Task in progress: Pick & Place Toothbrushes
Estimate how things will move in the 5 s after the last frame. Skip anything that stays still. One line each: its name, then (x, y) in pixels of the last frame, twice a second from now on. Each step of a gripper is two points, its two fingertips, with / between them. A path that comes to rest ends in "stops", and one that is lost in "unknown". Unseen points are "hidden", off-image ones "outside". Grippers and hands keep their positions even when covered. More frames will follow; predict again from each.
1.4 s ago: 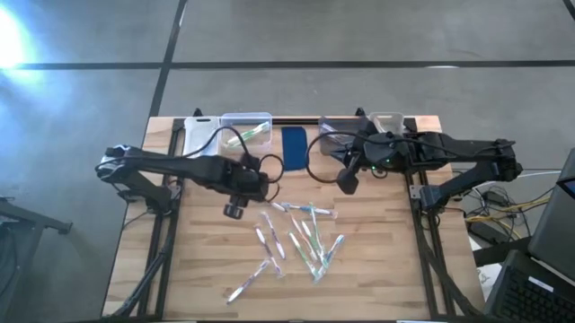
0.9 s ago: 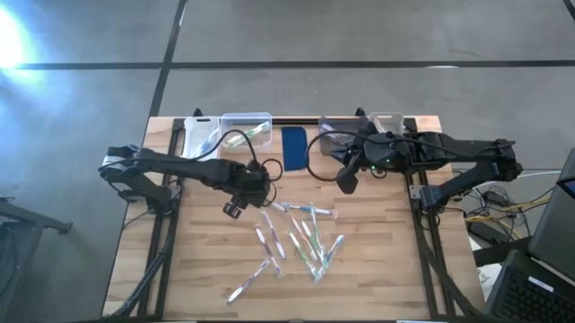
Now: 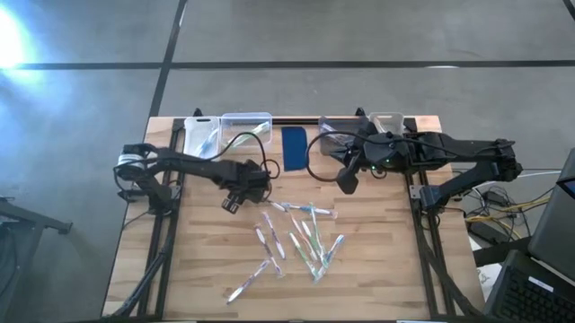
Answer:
purple wrapped toothbrush: (263, 199) (264, 200) (264, 201) (265, 202) (281, 192) (300, 181) (310, 170) (319, 164) (323, 158) (327, 151) (335, 143)
robot's left gripper: (249, 186)/(244, 195) (253, 187)/(248, 196) (254, 189)/(253, 192) (250, 189)/(250, 189) (265, 176)/(265, 176) (286, 157)/(286, 157) (299, 142)/(299, 142) (305, 135)/(305, 135) (306, 131)/(306, 131) (306, 131)/(306, 132) (297, 131)/(297, 140)
robot's right gripper: (331, 154)/(331, 153) (331, 154)/(331, 153) (331, 154)/(331, 153) (331, 153)/(331, 153) (342, 169)/(343, 169) (329, 178)/(331, 174) (326, 180)/(328, 173) (325, 182)/(326, 174) (323, 180)/(324, 175) (318, 180)/(319, 180) (332, 164)/(332, 163)

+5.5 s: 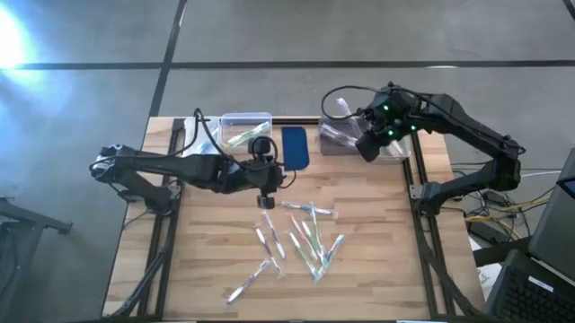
purple wrapped toothbrush: (356, 125) (352, 127) (348, 130) (345, 132) (344, 134) stops
robot's left gripper: (285, 163)/(286, 174) (285, 177)/(287, 186) (285, 178)/(287, 186) (285, 178)/(288, 186) (285, 178)/(287, 186) (285, 178)/(287, 186) (284, 176)/(287, 184) (284, 176)/(287, 184) (284, 176)/(287, 184) (284, 176)/(287, 184) (286, 194)/(287, 203)
robot's right gripper: (357, 146)/(357, 145) (357, 149)/(358, 148) (358, 139)/(359, 139) (356, 138)/(357, 137) (353, 139)/(353, 139) (353, 141)/(353, 140) (352, 144)/(353, 143) (351, 143)/(356, 136) (355, 127)/(360, 121) (357, 136)/(359, 133) (358, 159)/(359, 159)

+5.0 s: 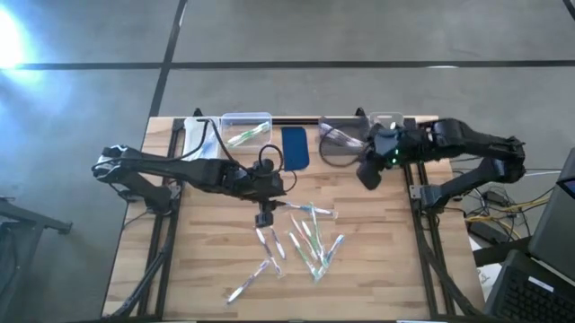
green wrapped toothbrush: (316, 230) (316, 230) (316, 230) (316, 230) (316, 230) (316, 229) (317, 227) (317, 222) (315, 202) (316, 172) (314, 160)
robot's left gripper: (286, 194)/(287, 203) (276, 196)/(277, 204) (262, 188)/(265, 196) (255, 174)/(258, 183) (255, 174)/(258, 182) (255, 174)/(258, 182) (255, 174)/(258, 182) (255, 173)/(258, 182) (255, 173)/(258, 181) (264, 170)/(266, 179) (278, 157)/(280, 167)
robot's right gripper: (358, 159)/(359, 159) (336, 186)/(335, 186) (323, 199)/(322, 199) (317, 208)/(309, 206) (320, 216)/(309, 214) (320, 220)/(311, 218) (319, 219)/(316, 219) (323, 211)/(322, 211) (324, 200)/(323, 198) (314, 178)/(314, 177) (305, 166)/(305, 165)

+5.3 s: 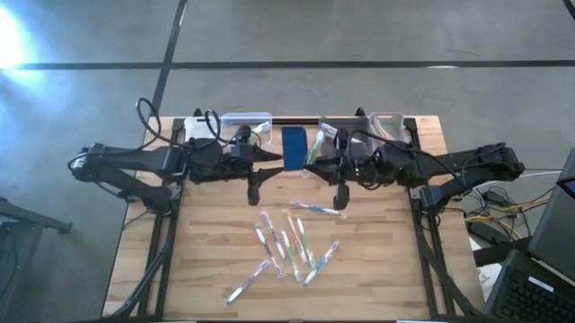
green wrapped toothbrush: (314, 153) (314, 153) (315, 153) (315, 153) (315, 153) (315, 153) (316, 154) (314, 153) (276, 130) (249, 117) (247, 122)
robot's left gripper: (283, 157)/(285, 167) (299, 163)/(300, 174) (305, 159)/(306, 169) (309, 160)/(311, 171) (313, 161)/(315, 172) (314, 161)/(314, 168) (314, 164)/(314, 166) (311, 161)/(311, 163) (263, 138)/(264, 140) (228, 130)/(230, 131) (232, 130)/(232, 132)
robot's right gripper: (305, 163)/(305, 161) (305, 159)/(306, 157) (305, 163)/(305, 161) (305, 163)/(305, 161) (305, 163)/(305, 161) (305, 163)/(305, 161) (305, 164)/(305, 161) (317, 168)/(317, 151) (349, 167)/(351, 153) stops

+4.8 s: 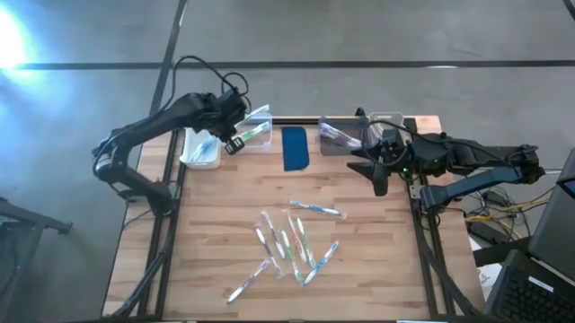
green wrapped toothbrush: (247, 118) (248, 127) (248, 130) stops
robot's left gripper: (230, 130)/(231, 132) (233, 134)/(234, 136) (236, 136)/(237, 137) (233, 137)/(234, 138) (235, 141)/(236, 142) (234, 138)/(237, 145) (230, 129)/(235, 138) (242, 122)/(248, 132) (245, 125)/(252, 134) stops
robot's right gripper: (348, 164)/(351, 153) (348, 165)/(352, 152) (348, 165)/(352, 152) (348, 164)/(351, 153) (348, 165)/(352, 154) (348, 166)/(352, 153) (348, 166)/(352, 153) (348, 165)/(352, 154) (337, 172)/(340, 162) (329, 201)/(332, 190) (324, 210)/(328, 196)

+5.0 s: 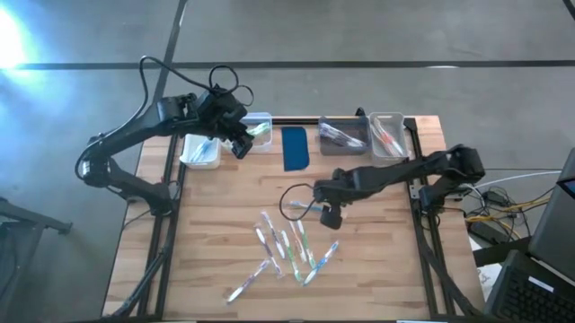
blue wrapped toothbrush: (317, 209) (317, 209) (317, 209) (316, 210) (320, 199) (343, 156) (354, 130) (348, 129) (334, 128) (325, 128) (322, 129)
robot's left gripper: (246, 128)/(253, 137) (247, 127)/(253, 137) (247, 127)/(253, 137) (247, 127)/(253, 137) (247, 127)/(253, 137) (253, 122)/(259, 132) (292, 106)/(294, 117) (320, 127)/(319, 139) (324, 135)/(322, 149) (323, 138)/(322, 151) (321, 143)/(321, 147)
robot's right gripper: (324, 210)/(328, 196) (320, 214)/(323, 202) (321, 217)/(323, 207) (322, 216)/(322, 215) (327, 211)/(327, 210) (336, 169)/(336, 168) (354, 138)/(354, 136) (345, 139)/(345, 137) (327, 142)/(327, 140) (316, 142)/(316, 140) (316, 142)/(316, 140)

